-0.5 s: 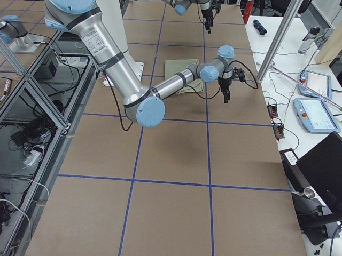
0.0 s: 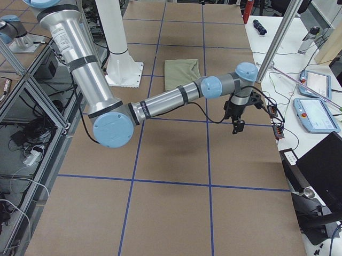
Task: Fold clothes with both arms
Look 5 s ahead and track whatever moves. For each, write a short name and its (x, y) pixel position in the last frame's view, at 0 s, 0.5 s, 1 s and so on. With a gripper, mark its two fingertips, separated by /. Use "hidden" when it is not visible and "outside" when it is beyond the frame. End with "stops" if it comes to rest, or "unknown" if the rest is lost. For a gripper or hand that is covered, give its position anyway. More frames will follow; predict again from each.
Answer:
robot's left gripper: (207, 0)/(203, 6) outside/(195, 0) outside/(187, 2) outside/(187, 0) outside outside stops
robot's right gripper: (226, 121)/(233, 135) (201, 156)/(205, 174) (192, 163)/(194, 182) (192, 163)/(193, 181) (191, 163)/(193, 181) (191, 162)/(193, 181) (191, 163)/(192, 181) (190, 164)/(191, 182) (187, 169)/(189, 188) (188, 168)/(189, 187) (189, 166)/(191, 184)

